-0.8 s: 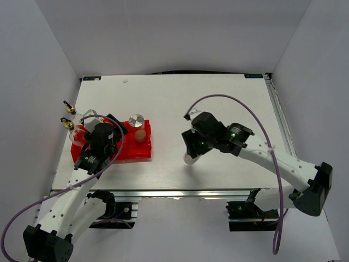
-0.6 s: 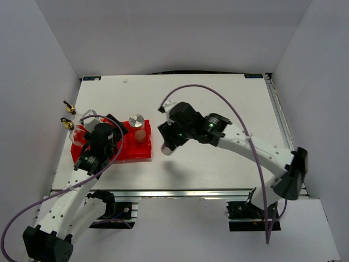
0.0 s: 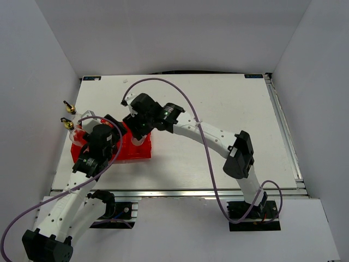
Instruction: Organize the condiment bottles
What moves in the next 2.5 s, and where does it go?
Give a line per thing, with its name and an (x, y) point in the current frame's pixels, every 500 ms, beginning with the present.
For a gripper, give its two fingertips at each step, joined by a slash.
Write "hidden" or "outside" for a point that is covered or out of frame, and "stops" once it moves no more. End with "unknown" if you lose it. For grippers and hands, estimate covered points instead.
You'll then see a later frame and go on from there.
robot's right gripper: (134, 135)/(143, 126) (135, 140)/(144, 131) (133, 140)/(146, 129) (136, 137)/(149, 125) (202, 134)/(220, 130) (220, 135)/(238, 135)

